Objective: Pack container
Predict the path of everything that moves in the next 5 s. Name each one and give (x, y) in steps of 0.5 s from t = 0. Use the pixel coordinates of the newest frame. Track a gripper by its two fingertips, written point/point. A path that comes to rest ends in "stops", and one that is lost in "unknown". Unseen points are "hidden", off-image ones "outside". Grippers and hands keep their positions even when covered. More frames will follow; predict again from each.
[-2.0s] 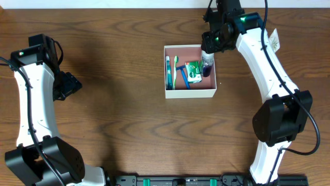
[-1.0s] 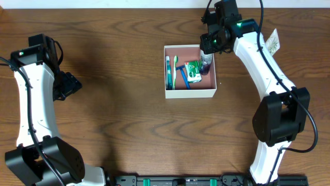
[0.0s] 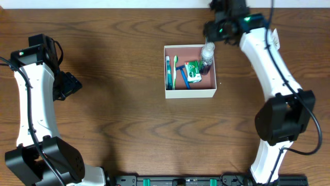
white tube with leaf print: (267, 51) (267, 51) (267, 51) (267, 51) (266, 51) (266, 51) (266, 51) (271, 37) (266, 34) (232, 43) (220, 53)
robot's right gripper: (205, 33)/(217, 31) (260, 22)/(280, 22) (281, 39)/(300, 40) (279, 40)/(296, 40) (270, 47)/(285, 47) (269, 43)/(279, 43) (269, 45)/(273, 45) (277, 33)/(277, 33) (279, 23)/(279, 23) (239, 31)/(239, 31) (221, 42)/(221, 42)

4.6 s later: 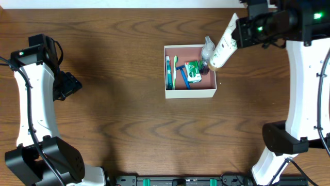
white tube with leaf print: (225, 45) (218, 55) (213, 63) (212, 67) (211, 70) (210, 74) stops
robot's right gripper: (235, 34)/(235, 34) (220, 45)/(220, 45) (216, 51)/(216, 51) (215, 51)/(215, 51) (214, 57)/(214, 57) (213, 63)/(213, 63) (212, 63)/(216, 63) (210, 46)/(224, 44) (285, 20)/(325, 28) (297, 47)/outside (315, 64)/outside

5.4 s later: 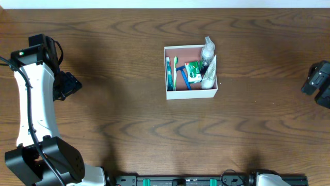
robot's right gripper: (314, 64)/outside (312, 62)/outside (304, 65)/outside (270, 77)/(306, 81) (260, 96)/(293, 98) (256, 98)/(287, 100) (252, 100)/(281, 103) stops

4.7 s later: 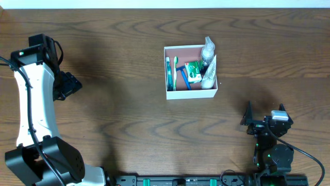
robot's left gripper: (48, 107)/(72, 91) (48, 107)/(72, 91) (48, 107)/(72, 91) (48, 107)/(72, 91) (47, 96)/(70, 78) (35, 93)/(64, 76) (57, 104)/(86, 92) (63, 111)/(92, 101) (70, 111)/(98, 103) (74, 109)/(102, 103) (75, 108)/(104, 104)

